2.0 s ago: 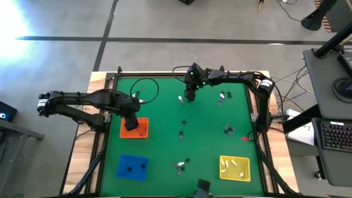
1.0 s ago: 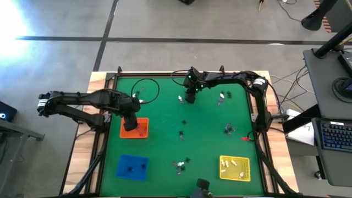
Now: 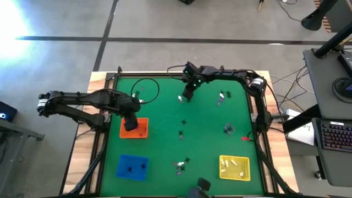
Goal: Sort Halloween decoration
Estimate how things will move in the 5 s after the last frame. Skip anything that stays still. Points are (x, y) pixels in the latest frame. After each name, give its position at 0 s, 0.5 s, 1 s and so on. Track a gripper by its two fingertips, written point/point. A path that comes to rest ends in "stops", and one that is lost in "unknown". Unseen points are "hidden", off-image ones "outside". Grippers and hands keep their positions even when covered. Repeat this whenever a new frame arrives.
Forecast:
black toy spider: hidden hidden hidden (149, 115) (148, 118) (147, 121) (147, 124) (148, 123) (149, 123) (149, 123) (147, 125)
robot's left gripper: (134, 113)/(135, 116) (134, 115)/(134, 118) (131, 117)/(131, 120) (140, 120)/(139, 124) (148, 118)/(147, 121) (150, 120)/(149, 123) (149, 119)/(148, 123) (150, 120)/(149, 123) stops
robot's right gripper: (186, 89)/(186, 89) (181, 98)/(181, 97) (167, 114)/(167, 113) (153, 115)/(153, 115) (149, 119)/(149, 119) (149, 120)/(149, 120) (149, 123)/(149, 123) (149, 123)/(149, 123) (149, 124)/(149, 124) stops

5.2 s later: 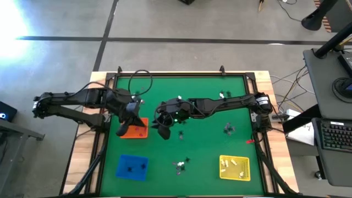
black toy spider: (146, 127) (134, 144) (130, 158) (129, 162) stops
robot's left gripper: (144, 127)/(144, 127) (131, 143)/(131, 143) (128, 160)/(128, 160) (127, 161)/(127, 161) (127, 162)/(127, 162) (129, 161)/(128, 164) (129, 130)/(128, 133) (127, 105)/(128, 108) (122, 91)/(124, 93) (131, 90)/(133, 92) (139, 94)/(140, 96)
robot's right gripper: (152, 127)/(153, 123) (155, 128)/(156, 124) (156, 129)/(158, 125) (156, 131)/(158, 128) (156, 131)/(158, 128) (156, 131)/(158, 128) (166, 128)/(168, 124) (169, 120)/(171, 116) (181, 120)/(184, 116) (183, 117)/(185, 113) (185, 114)/(186, 111)

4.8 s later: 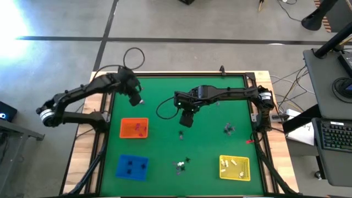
robot's left gripper: (137, 91)/(138, 92) (140, 99)/(141, 101) (141, 102)/(141, 104) (142, 100)/(143, 102) (143, 101)/(143, 103) (145, 101)/(145, 102) (144, 100)/(144, 100) (144, 101)/(144, 101) (143, 102)/(143, 102) (144, 101)/(144, 101) (139, 113)/(139, 113)

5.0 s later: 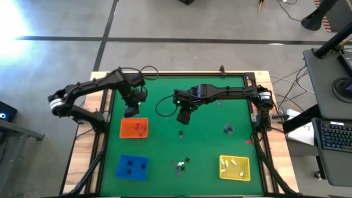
robot's left gripper: (139, 113)/(139, 113) (138, 119)/(138, 119) (138, 122)/(138, 122) (138, 121)/(138, 121) (138, 125)/(138, 125) (138, 125)/(138, 126) (140, 122)/(140, 125) (145, 123)/(145, 126) (137, 128)/(137, 131) (134, 129)/(134, 132) (135, 130)/(134, 133)
robot's right gripper: (183, 112)/(185, 108) (185, 114)/(187, 111) (190, 124)/(192, 121) (190, 131)/(193, 128) (190, 134)/(193, 131) (189, 135)/(192, 133) (190, 135)/(192, 132) (194, 134)/(196, 132) (200, 132)/(204, 130) (216, 131)/(221, 129) (209, 136)/(214, 133)

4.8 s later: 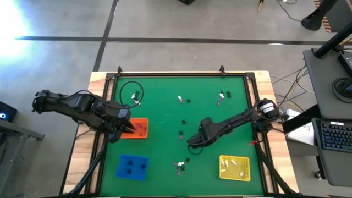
robot's right gripper: (211, 133)/(216, 131) (206, 141)/(209, 137) (191, 150)/(194, 145) (196, 129)/(200, 125) (210, 108)/(214, 106) (223, 93)/(228, 92) (226, 94)/(231, 94) (227, 95)/(232, 94) (229, 95)/(231, 95) (231, 93)/(231, 93) (228, 93)/(228, 93)

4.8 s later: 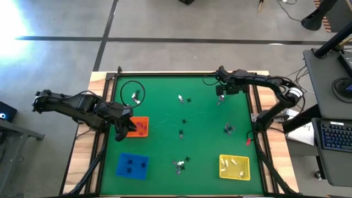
black toy spider: hidden hidden hidden hidden (150, 121) (144, 123) (135, 126) (125, 130) (127, 131) (128, 132) (128, 134)
robot's left gripper: (136, 128)/(136, 130) (136, 125)/(136, 128) (134, 124)/(134, 127) (133, 124)/(132, 127) (129, 125)/(128, 128) (126, 127)/(125, 130) (126, 130)/(124, 133) (126, 131)/(124, 134) (128, 132)/(126, 134) (128, 134)/(128, 134) (128, 135)/(128, 135)
robot's right gripper: (231, 91)/(231, 91) (221, 97)/(221, 97) (203, 108)/(203, 108) (183, 112)/(183, 112) (162, 115)/(162, 115) (144, 125)/(144, 125) (132, 129)/(132, 129) (128, 130)/(128, 130) stops

